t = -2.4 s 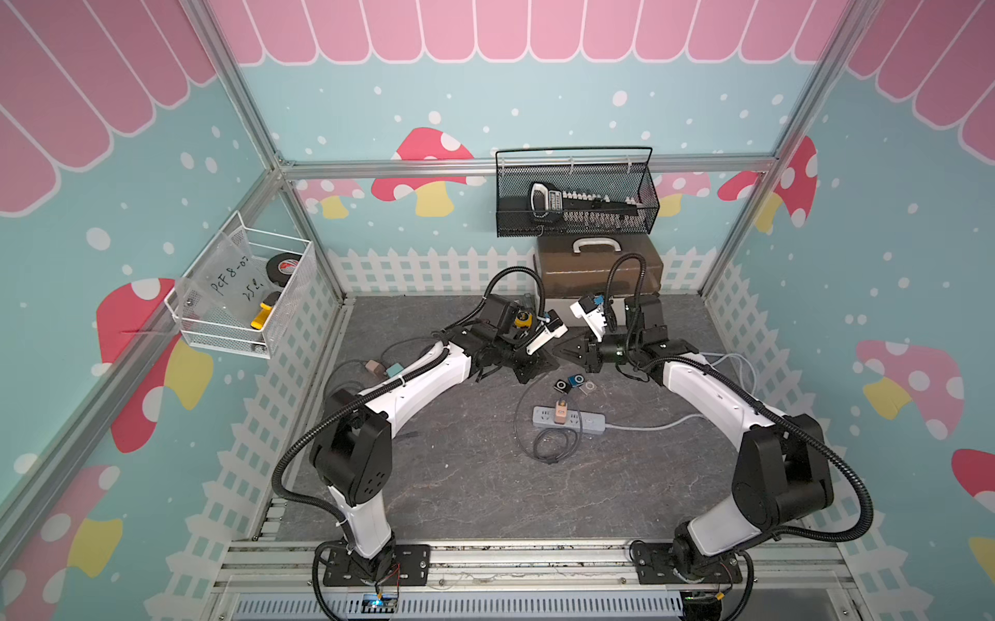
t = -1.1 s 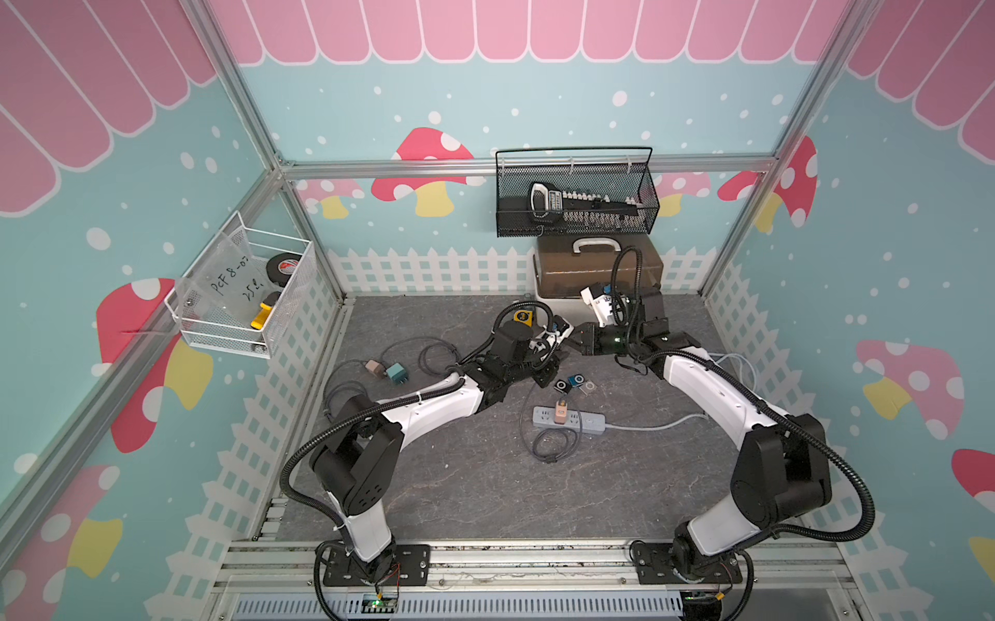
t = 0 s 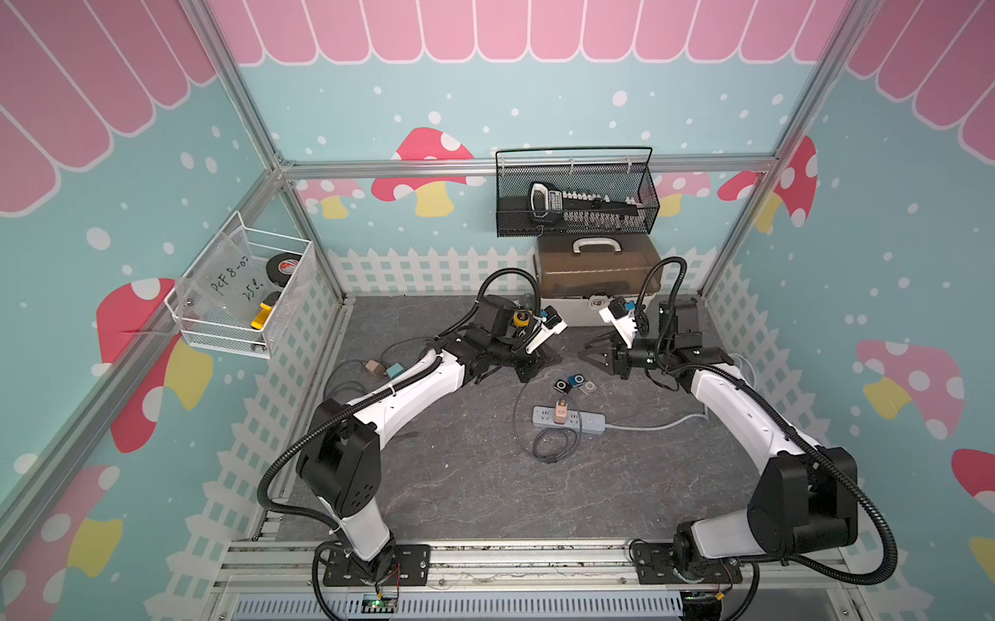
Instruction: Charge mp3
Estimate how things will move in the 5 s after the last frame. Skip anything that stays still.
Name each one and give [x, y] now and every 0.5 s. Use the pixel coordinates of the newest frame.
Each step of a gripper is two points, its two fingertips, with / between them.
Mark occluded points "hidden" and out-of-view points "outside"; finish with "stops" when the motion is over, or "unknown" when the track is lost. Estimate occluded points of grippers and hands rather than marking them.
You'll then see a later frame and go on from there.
robot's left gripper: [559, 359]/[559, 360] [563, 371]/[564, 372] [565, 370]/[565, 371] [564, 355]/[565, 357] [564, 354]/[565, 355] [542, 347]/[551, 361] [545, 362]/[549, 368] [555, 356]/[559, 361] [560, 347]/[561, 351] [561, 349]/[562, 354] [566, 353]/[566, 356]
robot's right gripper: [580, 353]/[583, 348] [574, 365]/[576, 357] [573, 362]/[576, 356] [569, 354]/[571, 352] stops

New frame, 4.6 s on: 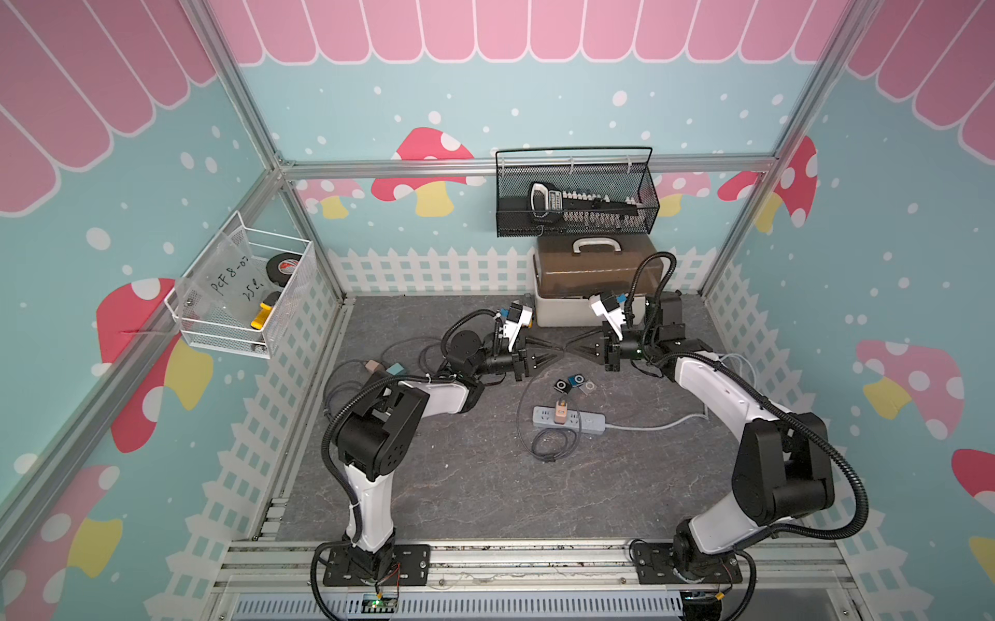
robot's left gripper: [562, 350]/[563, 355] [566, 353]/[566, 355] [566, 356]/[567, 357] [544, 355]/[544, 356] [522, 372]/[523, 373] [529, 374]/[530, 375] [547, 377]/[547, 378] [553, 372]/[554, 373] stops
robot's right gripper: [567, 347]/[568, 346] [568, 347]/[568, 347] [569, 346]/[571, 339] [603, 345]/[614, 336] [611, 387]/[618, 371] [588, 380]/[590, 363] [564, 377]/[564, 359] [559, 373]/[558, 367] stops

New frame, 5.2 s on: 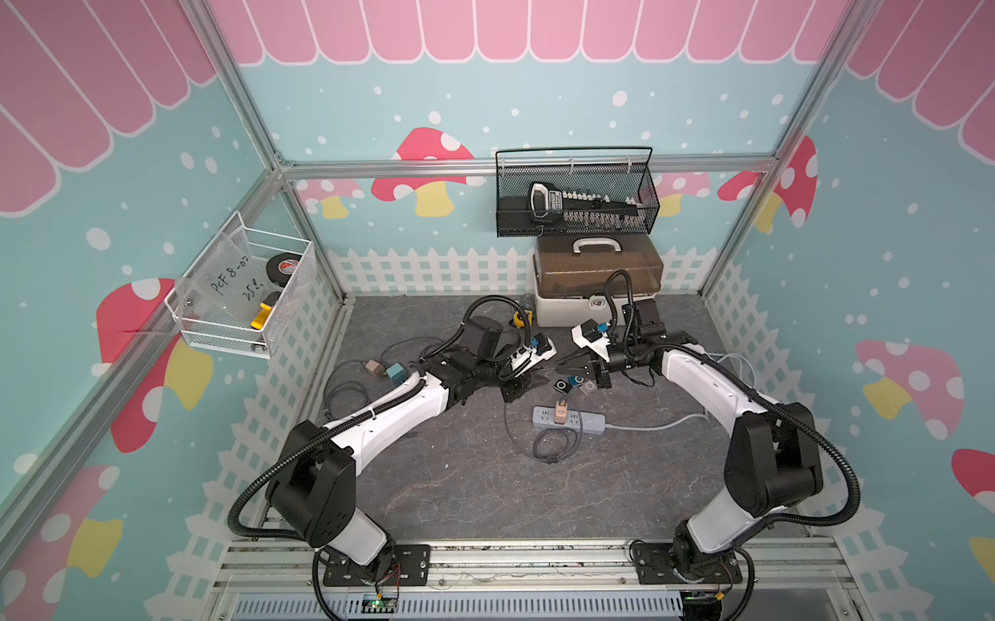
robot's right gripper: [557, 369]/[557, 368] [558, 367]/[558, 366] [559, 366]/[559, 365] [560, 366]/[560, 365] [590, 362]/[594, 349] [603, 391]/[607, 373] [591, 393]/[594, 372] [587, 397]/[588, 379] [587, 401]/[590, 387] [588, 410]/[595, 400] [582, 406]/[595, 399]

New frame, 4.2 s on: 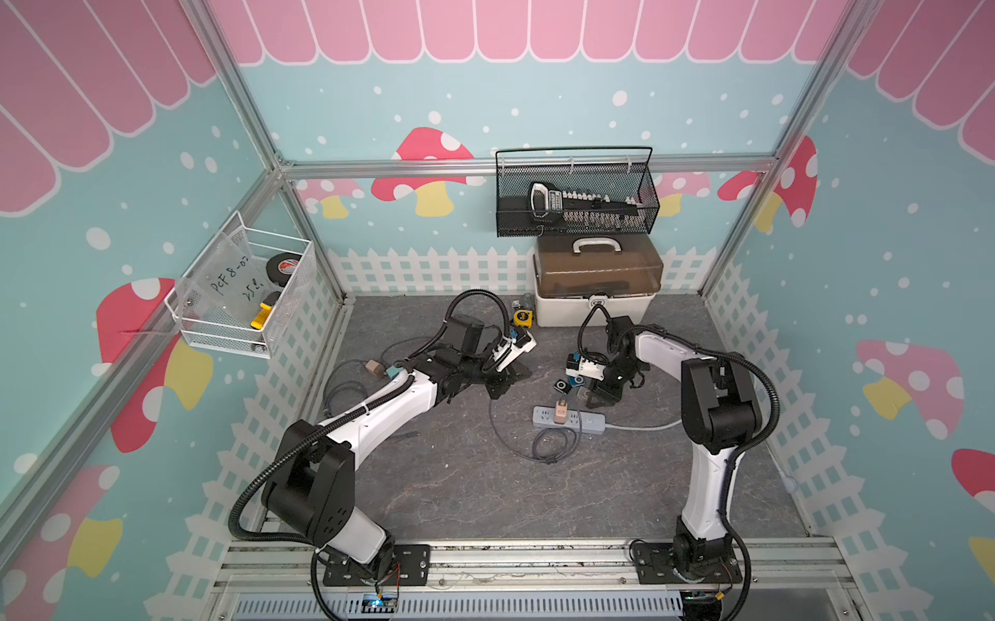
small grey mp3 player: [585, 391] [585, 391] [586, 390] [586, 390] [589, 377] [593, 365] [595, 356] [591, 360] stops
robot's left gripper: [528, 373]/[529, 374] [527, 374]/[528, 376] [527, 373]/[528, 374] [528, 373]/[528, 374] [529, 373]/[529, 374] [535, 376]/[536, 377] [556, 369]/[557, 371] [565, 373]/[566, 374] stops
robot's right gripper: [588, 407]/[592, 395] [585, 409]/[595, 400] [582, 406]/[595, 399] [583, 404]/[596, 397] [585, 401]/[590, 398] [598, 383]/[604, 380] [592, 367]/[599, 364] stops

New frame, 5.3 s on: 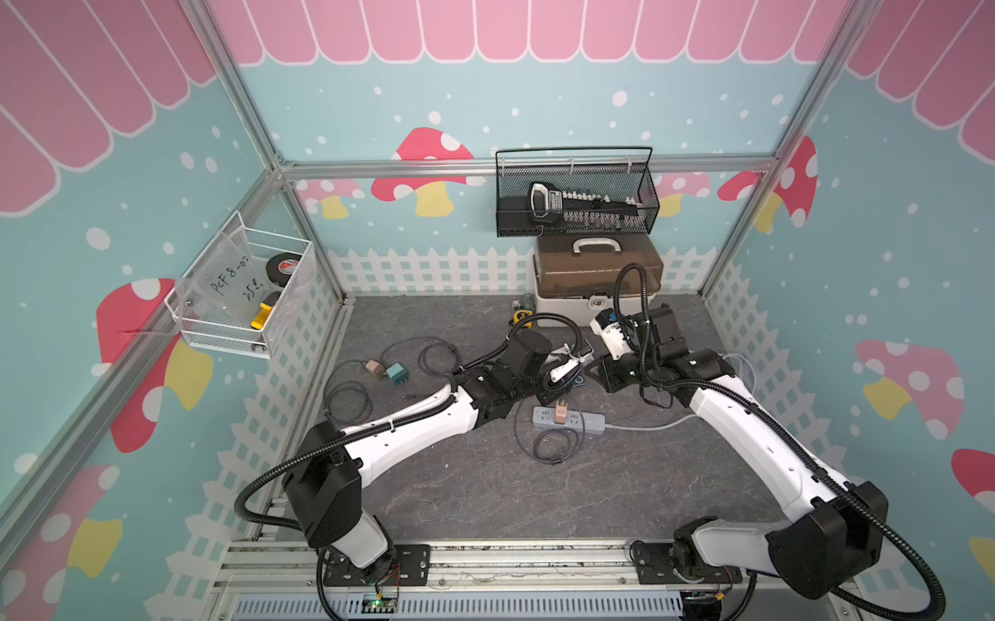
small grey mp3 player: [588, 363] [589, 363] [589, 363] hidden hidden hidden [617, 382] [619, 408] [618, 442] [609, 441] [600, 421]
dark cable of orange charger: [549, 436] [549, 436] [549, 436] [549, 436] [549, 436] [550, 437] [553, 437] [558, 442] [564, 454] [565, 456] [561, 448]
robot's left gripper: [569, 366]/[569, 368] [569, 367]/[570, 368] [568, 367]/[569, 368] [571, 367]/[572, 368] [570, 370]/[571, 371] [564, 373]/[565, 374] [568, 365]/[576, 377] [538, 330]/[552, 344] [518, 343]/[532, 356] [505, 339]/[519, 351] [493, 334]/[508, 344]
robot's right gripper: [586, 369]/[593, 368] [585, 369]/[592, 368] [585, 370]/[592, 368] [586, 371]/[593, 369] [583, 375]/[589, 373] [575, 378]/[581, 377] [594, 381]/[600, 380] [631, 413]/[637, 409] [626, 459]/[629, 453] [617, 455]/[620, 449] [599, 419]/[602, 413]

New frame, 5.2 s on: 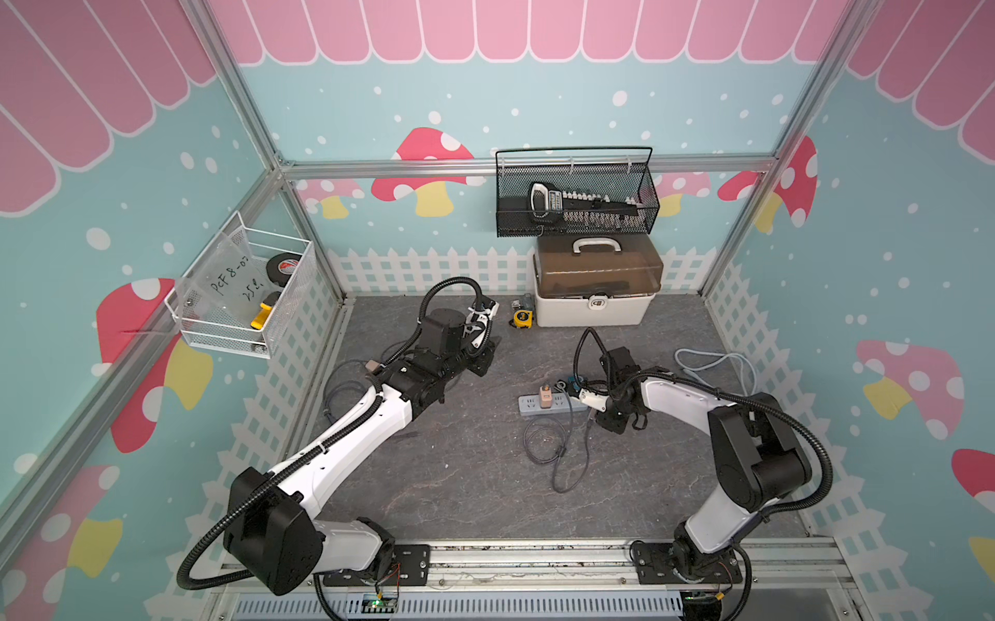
teal charger: hidden hidden [396, 373] [396, 373] [397, 373] hidden hidden hidden [418, 363] hidden hidden
dark cable of teal charger: [432, 360] [432, 360] [432, 360] [432, 360] [432, 360] [434, 360] [443, 358] [453, 359] [459, 359] [468, 358] [479, 347]
robot's left gripper: [483, 330]/[498, 340] [459, 329]/[476, 336] [398, 342]/[416, 338] [386, 358]/[401, 349] [390, 371]/[402, 361] [389, 377]/[402, 367] [401, 374]/[412, 367] [418, 371]/[431, 366] [422, 367]/[435, 363] [432, 328]/[445, 326] [443, 310]/[457, 313]
robot's right gripper: [601, 423]/[604, 418] [604, 442]/[621, 413] [625, 421]/[650, 392] [611, 360]/[644, 343] [607, 360]/[640, 345] [603, 352]/[635, 338] [601, 353]/[632, 338] [598, 351]/[629, 336] [593, 350]/[623, 337] [554, 313]/[575, 305] [499, 299]/[514, 292]

